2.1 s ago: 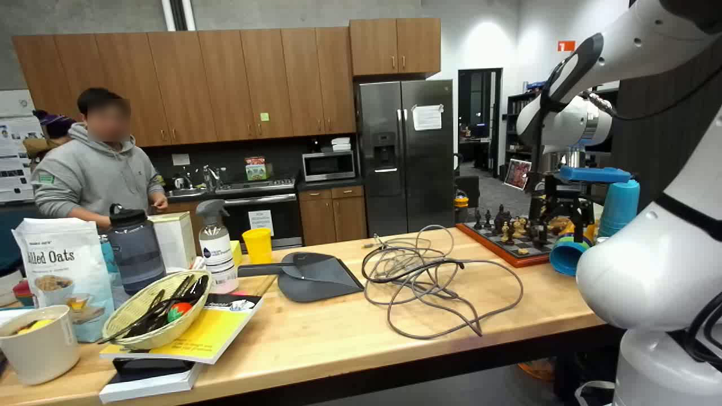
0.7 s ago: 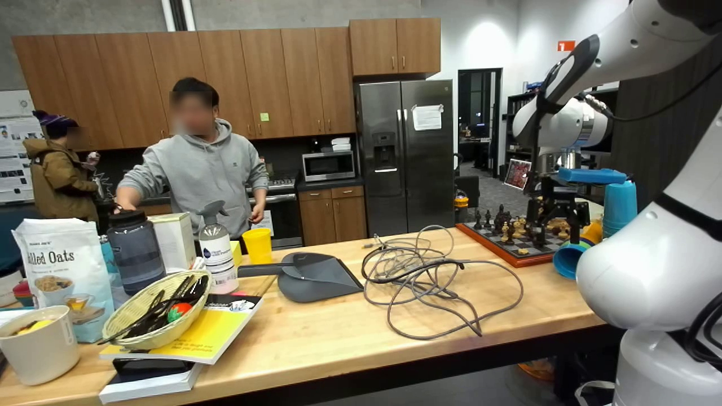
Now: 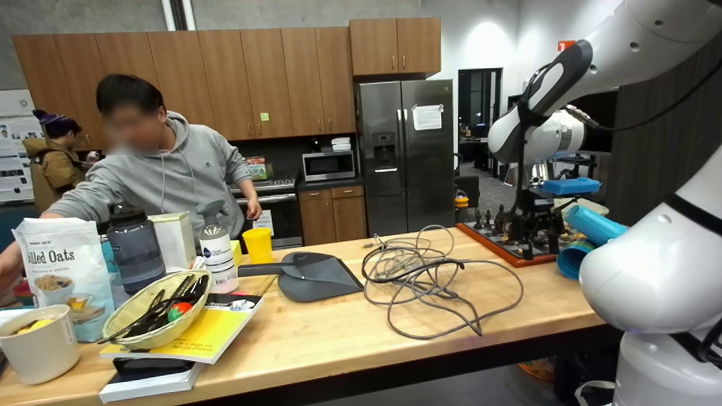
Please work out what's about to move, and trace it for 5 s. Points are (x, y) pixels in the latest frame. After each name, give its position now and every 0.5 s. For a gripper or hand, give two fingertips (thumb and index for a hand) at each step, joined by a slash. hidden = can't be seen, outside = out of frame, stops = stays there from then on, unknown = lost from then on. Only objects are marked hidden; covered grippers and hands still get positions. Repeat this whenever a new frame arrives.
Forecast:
stack of light blue cups: (600, 228) hidden hidden hidden hidden (465, 398) (455, 392) (445, 387) (429, 388) (418, 388) (413, 388)
stack of multicoloured cups: (583, 255) (596, 257) stops
hand on the left: (9, 286)/(0, 295) (4, 246)/(0, 252) (10, 241)/(2, 249) (21, 249)/(13, 258) (149, 180)/(161, 187) (256, 222)/(258, 231) (313, 238)/(310, 248) (351, 232)/(346, 241) (361, 221)/(357, 229) (363, 218)/(360, 226) (367, 221)/(368, 231)
hand on the right: (248, 215)/(252, 220) (243, 215)/(246, 221) (243, 215)/(246, 221) (243, 217)/(247, 222) (254, 220)/(256, 226) (300, 208)/(304, 213) (333, 204)/(337, 210) (359, 201)/(364, 206) (373, 197)/(376, 201) stops
gripper: (555, 255)/(530, 261) (538, 257)/(520, 267) (530, 254)/(516, 265) (521, 248)/(511, 257) (502, 255)/(492, 257) (496, 271)/(485, 273) (495, 269)/(484, 271) (504, 264)/(493, 264) (506, 260)/(496, 260) (505, 257)/(499, 258) (505, 255)/(503, 257)

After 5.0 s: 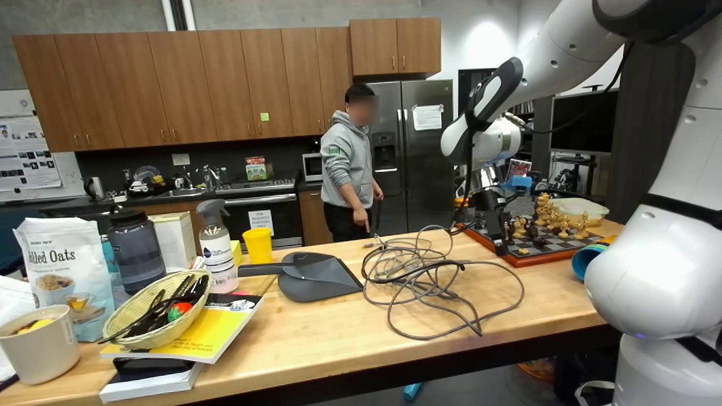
stack of light blue cups: (413, 388) (414, 388) (416, 388) (418, 388) hidden hidden (370, 206) (337, 214) (320, 220) stops
hand on the left: (367, 221)/(368, 231) (373, 224)/(372, 235) outside outside outside outside (368, 217)/(370, 228) (331, 227)/(332, 238) (312, 230)/(312, 241) (377, 229)/(375, 237) (432, 221)/(428, 229)
hand on the right: (375, 197)/(378, 202) (376, 199)/(380, 204) outside outside outside outside (403, 202)/(408, 208) (394, 200)/(401, 205) (389, 199)/(395, 203) (401, 196)/(407, 200) outside
gripper: (505, 255)/(503, 257) (508, 255)/(506, 257) (510, 254)/(508, 257) (511, 256)/(509, 259) (512, 263)/(511, 267) (514, 268)/(514, 272) (514, 271)/(513, 275) (508, 269)/(508, 271) (507, 266)/(510, 268) (508, 271)/(512, 272) (508, 275)/(512, 276)

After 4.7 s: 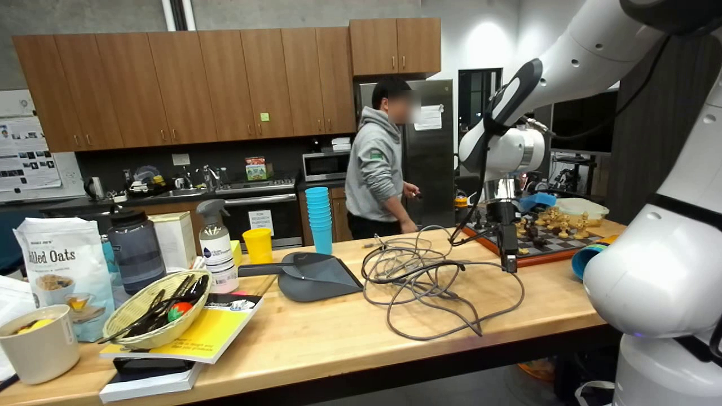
grey cable: (434, 286) (433, 289) (428, 289) (420, 283) (416, 277) (422, 272) (431, 263) (435, 257) (429, 258) (423, 260) (419, 268)
black cable: (404, 266) (405, 267) (402, 268) (394, 263) (393, 264) (406, 276) (404, 271) (403, 268) (406, 271) (409, 275) (414, 281)
hand on the left: (415, 228)/(413, 235) (444, 215)/(439, 224) outside outside outside outside outside outside outside outside outside
gripper: (507, 272)/(512, 274) (508, 276)/(510, 277) (499, 272)/(500, 272) (470, 249)/(470, 249) (471, 227)/(469, 227) (494, 202)/(492, 202) (514, 174)/(511, 174) (527, 143)/(525, 143) (515, 141)/(512, 141) (484, 162)/(481, 162) (468, 183)/(466, 183)

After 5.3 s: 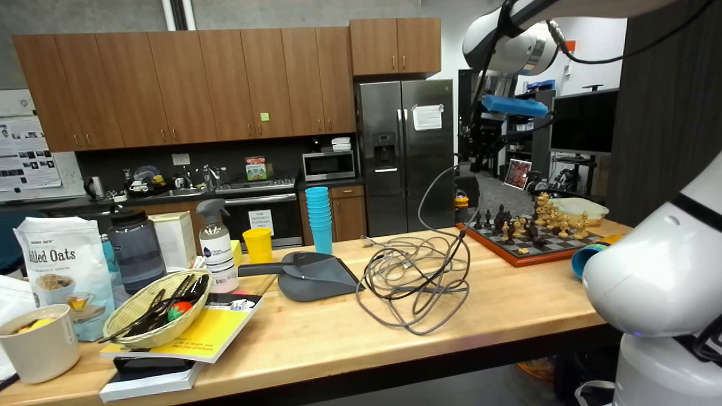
grey cable: (421, 266) (425, 263) (427, 259) (430, 256) (432, 253) (436, 250) (435, 254) (427, 267) (424, 276) stops
gripper: (476, 174)/(473, 174) (483, 155)/(481, 155) (485, 141)/(483, 141) (492, 128)/(490, 127) (502, 120)/(500, 119) (514, 114)/(512, 114) (522, 120)/(520, 120) (481, 170)/(479, 170) (469, 205)/(467, 206) (465, 199)/(463, 200) (450, 191)/(448, 192)

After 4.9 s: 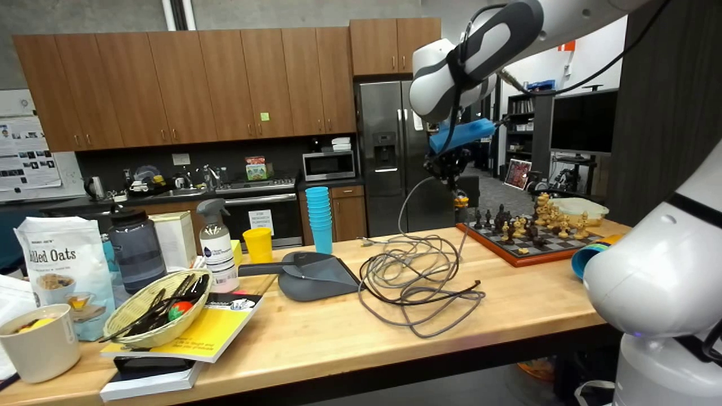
grey cable: (420, 273) (420, 276) (424, 279) (434, 283) stops
gripper: (452, 190)/(450, 191) (436, 195)/(434, 195) (443, 190)/(431, 192) (479, 196)/(453, 202) (542, 232)/(510, 237) (591, 254)/(560, 262) (611, 260)/(588, 275) (579, 257)/(565, 273) (557, 265)/(552, 274) (547, 265)/(543, 273) (547, 265)/(543, 272)

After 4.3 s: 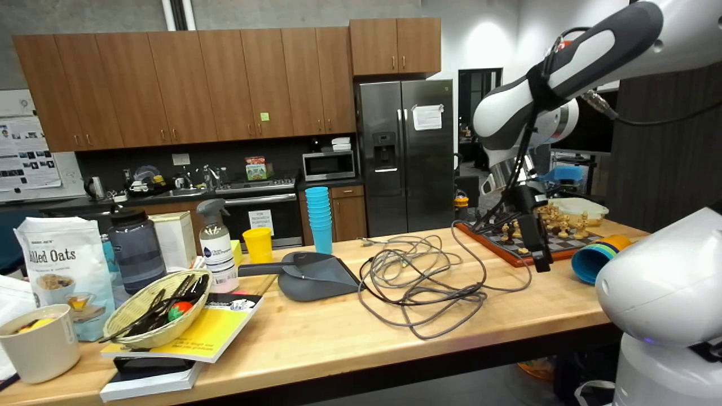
gripper: (548, 266)/(545, 273) (547, 265)/(543, 272) (547, 265)/(543, 272) (547, 265)/(543, 272) (530, 261)/(523, 270) (489, 250)/(468, 258) (476, 252)/(453, 259) (474, 264)/(450, 272) (474, 267)/(450, 275) (476, 269)/(452, 276) (479, 270)/(455, 278)

